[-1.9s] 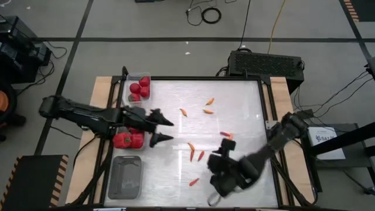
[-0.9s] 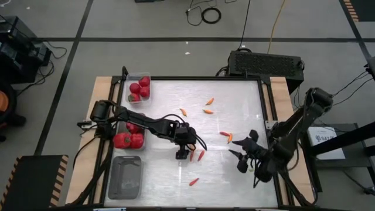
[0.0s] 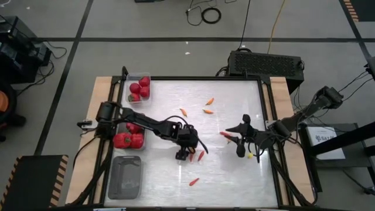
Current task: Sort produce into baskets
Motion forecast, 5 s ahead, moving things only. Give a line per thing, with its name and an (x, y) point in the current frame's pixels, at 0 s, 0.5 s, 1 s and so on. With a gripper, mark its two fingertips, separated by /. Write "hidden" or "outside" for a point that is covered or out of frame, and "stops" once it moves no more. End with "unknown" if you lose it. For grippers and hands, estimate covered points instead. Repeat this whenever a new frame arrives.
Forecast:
small orange chili pepper: (191, 148) (191, 150) (181, 157) hidden hidden hidden hidden hidden (127, 169) stops
robot's left gripper: (194, 140)/(191, 152) (192, 144)/(191, 149) (187, 147)/(187, 147) (149, 172)/(149, 173) (128, 172)/(129, 174) (125, 172)/(125, 173) (134, 176)/(135, 183) (174, 177)/(172, 184) (194, 175)/(194, 181) (194, 179)/(194, 185) (196, 161)/(197, 166)
robot's right gripper: (224, 136)/(225, 131) (224, 135)/(225, 130) (223, 133)/(224, 127) (222, 129)/(224, 124) (221, 125)/(223, 120) (221, 123)/(223, 118) (221, 121)/(223, 117) (217, 130)/(220, 126) (217, 134)/(219, 131) (216, 133)/(218, 130) (214, 128)/(217, 124)

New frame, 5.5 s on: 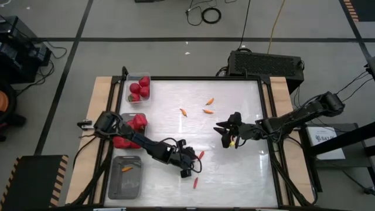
small red chili pepper: (193, 158) (193, 159) (177, 168) (156, 179) hidden (131, 181) stops
robot's left gripper: (194, 156)/(195, 161) (194, 158)/(195, 161) (186, 165)/(186, 166) (138, 188)/(138, 189) (128, 177)/(128, 179) (130, 173)/(130, 180) (163, 154)/(163, 161) (191, 119)/(192, 125) (204, 107)/(204, 112) (210, 107)/(210, 112) (207, 110)/(207, 114)
robot's right gripper: (214, 128)/(216, 124) (213, 131)/(215, 127) (213, 131)/(215, 127) (213, 131)/(215, 127) (212, 129)/(214, 126) (212, 128)/(213, 124) (211, 129)/(213, 125) (212, 138)/(213, 134) (213, 140)/(214, 136) (215, 138)/(217, 134) (215, 138)/(217, 134)

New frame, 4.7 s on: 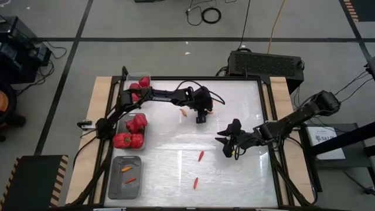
small orange chili pepper: (208, 111) (208, 111) (208, 111) hidden hidden hidden hidden hidden hidden (127, 175) (127, 175)
robot's left gripper: (209, 108)/(209, 113) (207, 110)/(207, 115) (208, 115)/(208, 115) (187, 127)/(187, 128) (152, 169)/(152, 170) (132, 172)/(132, 173) (123, 168)/(124, 173) (141, 163)/(141, 171) (189, 152)/(188, 160) (215, 138)/(214, 145) (224, 132)/(222, 138)
robot's right gripper: (215, 138)/(217, 134) (215, 138)/(216, 134) (214, 139)/(215, 134) (213, 145)/(215, 141) (215, 148)/(216, 144) (214, 146)/(215, 142) (214, 146)/(215, 143) (215, 149)/(216, 145) (218, 151)/(220, 146) (220, 151)/(222, 146) (224, 149)/(226, 144)

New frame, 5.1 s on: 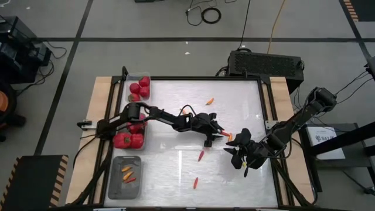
small red chili pepper: (225, 134) (224, 134) (225, 134) (225, 134) (207, 144) (175, 160) (148, 172) (136, 173) (126, 174) hidden (125, 172)
robot's left gripper: (225, 131)/(224, 137) (222, 128)/(222, 134) (223, 131)/(222, 138) (222, 133)/(222, 135) (219, 137)/(219, 137) (185, 153)/(185, 153) (140, 171)/(140, 171) (122, 168)/(122, 168) (120, 164)/(120, 167) (140, 164)/(139, 171) (176, 152)/(174, 158)

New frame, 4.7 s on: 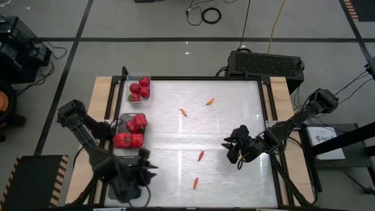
small orange chili pepper: (183, 112) (183, 112) (183, 112) (183, 112) (183, 113) hidden (182, 114) hidden hidden hidden (162, 148)
robot's left gripper: (157, 168)/(156, 174) (182, 134)/(181, 139) (185, 104)/(185, 109) (187, 106)/(187, 111) (187, 106)/(187, 111) (184, 110)/(183, 115) (183, 107)/(182, 112) (183, 111)/(182, 115) (182, 113)/(182, 113) (183, 117)/(183, 117) (163, 148)/(163, 148)

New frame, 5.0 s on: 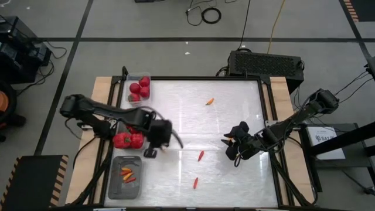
small orange chili pepper: (162, 148) hidden hidden hidden (135, 164) stops
robot's left gripper: (163, 148)/(163, 148) (134, 172)/(134, 172) (133, 167)/(132, 170) (160, 153)/(160, 159) (189, 124)/(189, 129) (207, 106)/(209, 112) (211, 98)/(217, 106) (214, 103)/(216, 106) (214, 106)/(214, 107) (198, 117)/(198, 117) (160, 146)/(160, 147)
robot's right gripper: (221, 140)/(224, 136) (220, 140)/(223, 136) (218, 140)/(221, 136) (218, 139)/(220, 135) (218, 133)/(220, 130) (219, 133)/(221, 129) (219, 133)/(222, 130) (218, 135)/(221, 131) (218, 135)/(221, 131) (218, 137)/(221, 134) (215, 144)/(217, 141)

